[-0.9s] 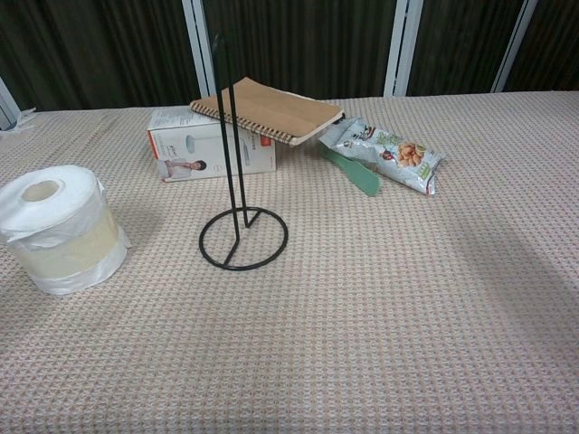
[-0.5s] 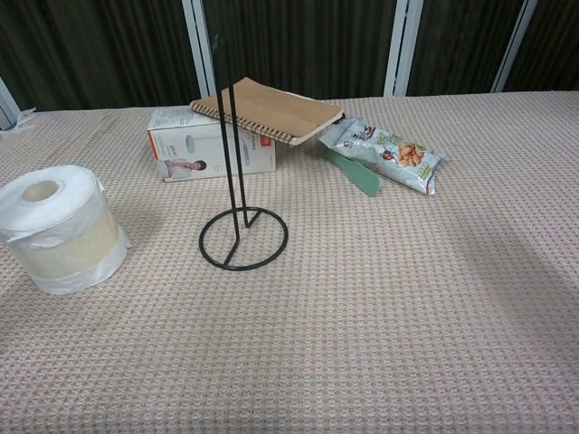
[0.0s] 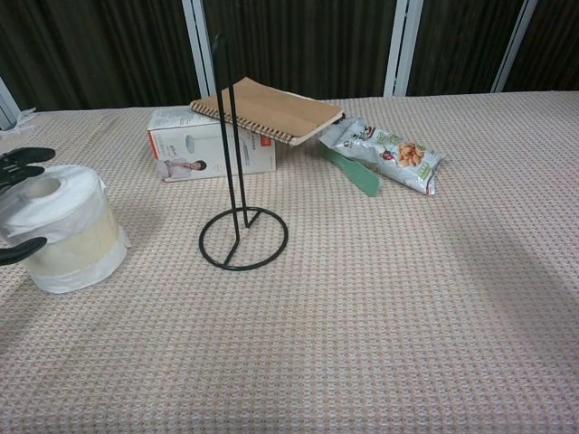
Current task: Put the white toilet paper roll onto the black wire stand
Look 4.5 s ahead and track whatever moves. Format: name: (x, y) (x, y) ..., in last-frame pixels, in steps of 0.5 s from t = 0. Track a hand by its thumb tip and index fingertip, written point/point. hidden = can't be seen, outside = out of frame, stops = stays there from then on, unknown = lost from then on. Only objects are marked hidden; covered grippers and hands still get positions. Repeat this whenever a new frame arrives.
white toilet paper roll: (63, 229) (61, 220) (48, 179) (9, 33) (90, 1) (223, 11) (227, 38) (236, 189) (231, 196) (228, 201)
black robot hand: (46, 241)/(44, 170) (58, 226)/(59, 164) (41, 183)/(39, 120) outside outside (220, 0)/(233, 0) (235, 11)/(244, 0) (230, 24)/(240, 0) outside outside

